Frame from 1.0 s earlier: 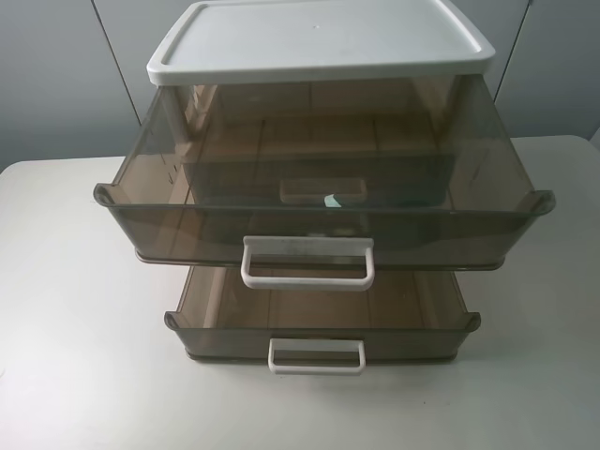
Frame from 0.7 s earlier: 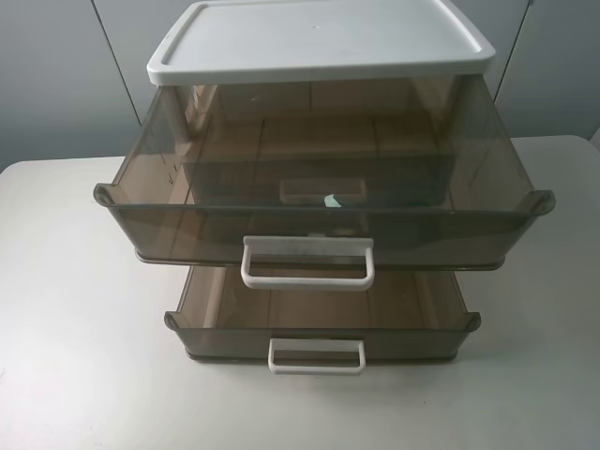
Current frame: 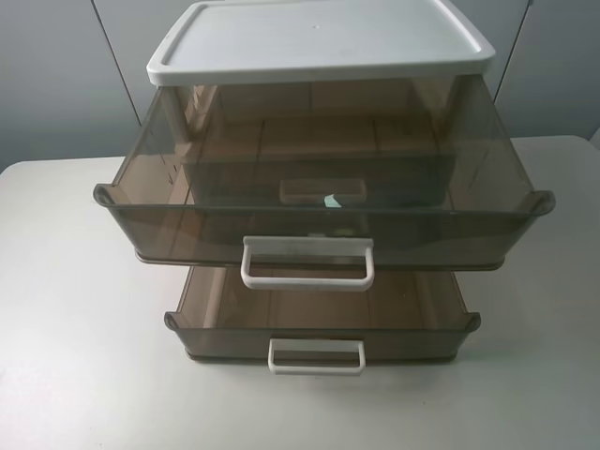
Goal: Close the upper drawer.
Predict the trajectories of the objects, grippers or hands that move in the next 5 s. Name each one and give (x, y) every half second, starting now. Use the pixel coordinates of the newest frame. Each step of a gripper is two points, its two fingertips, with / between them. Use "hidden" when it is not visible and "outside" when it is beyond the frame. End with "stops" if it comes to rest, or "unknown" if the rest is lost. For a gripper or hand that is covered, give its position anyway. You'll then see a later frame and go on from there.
translucent brown drawer with white handle: (322, 174) (322, 174) (322, 174) (322, 174) (322, 174) (322, 174) (322, 174) (321, 166) (321, 154) (321, 143) (321, 122)
black robot gripper: outside outside (360, 105)/(377, 124) (255, 210)/(319, 246) (243, 288)/(309, 317) (254, 360)/(311, 376) (265, 432)/(314, 435) (283, 437)/(323, 438) (303, 421)/(336, 423) (324, 406)/(348, 407) (324, 306)/(345, 311)

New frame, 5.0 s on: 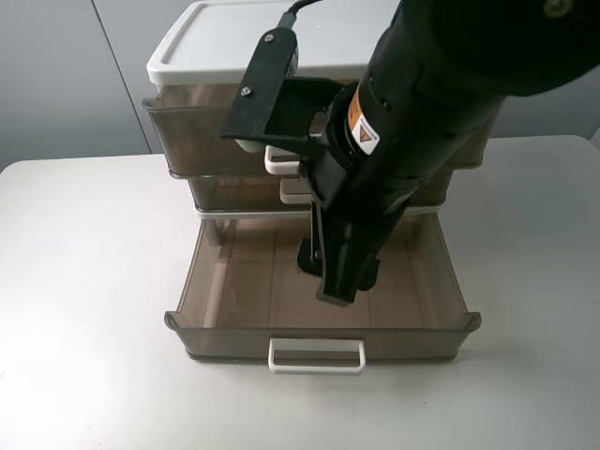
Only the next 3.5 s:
black robot gripper: (324, 298)/(345, 303) (319, 253)/(335, 259) outside outside outside outside outside outside

